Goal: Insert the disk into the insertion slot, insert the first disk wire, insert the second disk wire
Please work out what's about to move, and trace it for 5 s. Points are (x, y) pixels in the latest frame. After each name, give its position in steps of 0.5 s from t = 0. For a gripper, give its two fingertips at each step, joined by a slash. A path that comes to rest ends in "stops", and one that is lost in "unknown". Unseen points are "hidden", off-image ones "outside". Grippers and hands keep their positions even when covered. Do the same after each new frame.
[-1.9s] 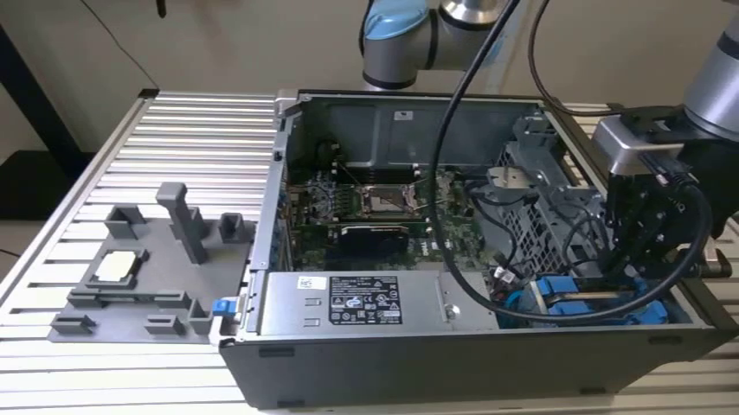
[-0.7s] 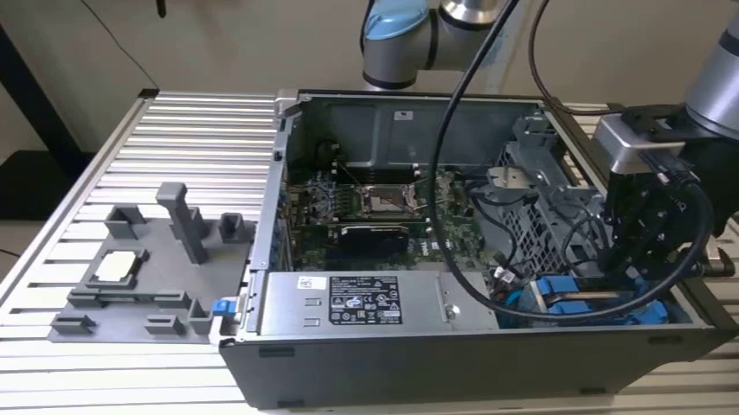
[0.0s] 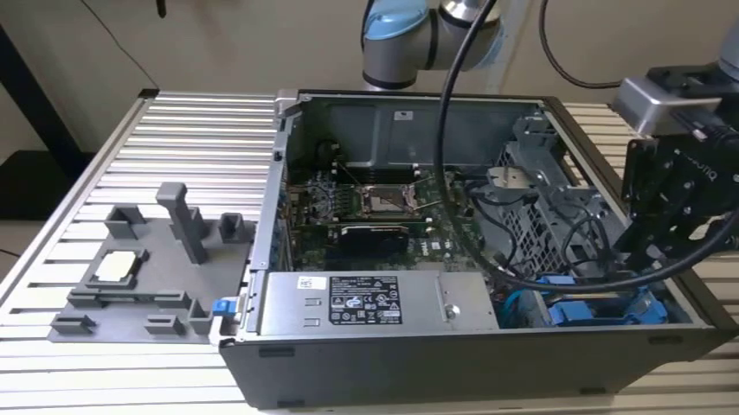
gripper: (629, 249)/(638, 262) (640, 236)/(651, 249) (640, 234)/(650, 247) (630, 221)/(639, 234) (623, 207)/(630, 221) (617, 197)/(624, 211) (615, 197)/(623, 211) (608, 195)/(615, 208) (590, 193)/(596, 206) (578, 190)/(585, 204) (569, 189)/(576, 203)

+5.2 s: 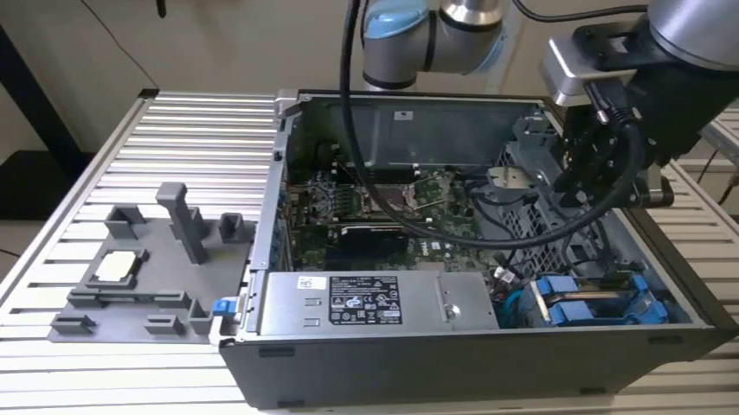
gripper: (564, 189)/(570, 203) (551, 188)/(556, 202) (541, 188)/(547, 202) (535, 186)/(541, 200) (532, 185)/(538, 198) (530, 187)/(536, 200) (527, 189)/(533, 202) (524, 190)/(530, 203) stops

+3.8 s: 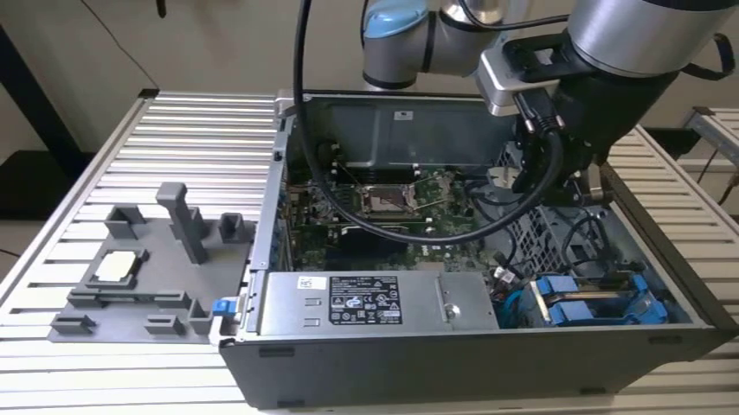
black disk cable with connector: (498, 216) (498, 215) (499, 215) (499, 215) (500, 215) (503, 216) (508, 220) (513, 223) (518, 226) (525, 232) (535, 237)
gripper: (523, 190)/(529, 203) (523, 190)/(529, 203) (524, 193)/(528, 201) (525, 194)/(527, 200) (525, 195)/(527, 200) (525, 196)/(528, 201) (530, 203)/(533, 207) (538, 211)/(540, 216) (546, 221)/(549, 226) (554, 230)/(557, 235) (562, 236)/(565, 241)

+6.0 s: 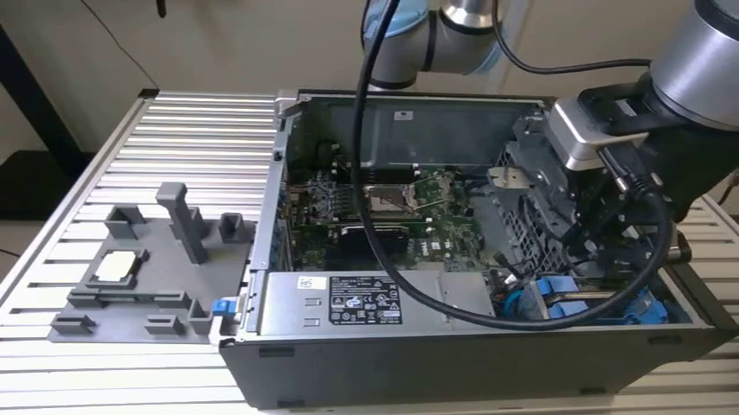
black disk cable with connector: (548, 241) (552, 242) (556, 245) (559, 248) (563, 252) (566, 255) (566, 256) (566, 259) stops
gripper: (575, 244)/(578, 249) (579, 247)/(582, 252) (584, 250)/(588, 256) (590, 253)/(593, 259) (592, 258)/(596, 264) (598, 262)/(601, 268) (598, 262)/(601, 268) (598, 265)/(601, 271) stops

